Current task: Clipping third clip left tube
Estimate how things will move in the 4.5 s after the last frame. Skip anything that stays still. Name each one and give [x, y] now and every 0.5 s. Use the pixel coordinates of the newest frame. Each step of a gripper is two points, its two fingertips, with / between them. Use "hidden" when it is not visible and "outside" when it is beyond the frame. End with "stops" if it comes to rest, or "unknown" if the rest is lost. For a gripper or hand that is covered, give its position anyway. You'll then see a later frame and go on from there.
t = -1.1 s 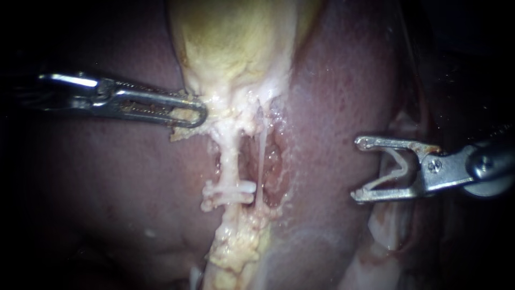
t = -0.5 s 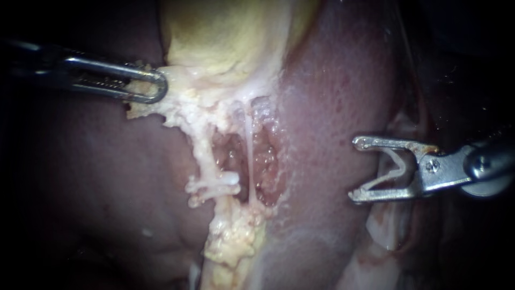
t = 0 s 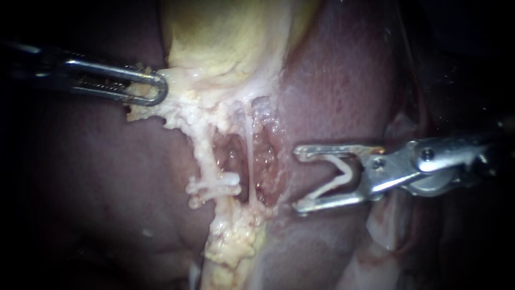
white surgical clip: [332, 177] [278, 161] [258, 162] [238, 163] [217, 164] [213, 160] [209, 157] [205, 154] [202, 151] [202, 151]
right gripper: [295, 151]/[294, 207] [248, 139]/[242, 189] [226, 142]/[223, 190] [204, 144]/[205, 190] [182, 146]/[186, 191] [178, 145]/[180, 183] [175, 143]/[174, 176] [172, 143]/[169, 166] [169, 145]/[168, 154] [169, 145]/[168, 154]

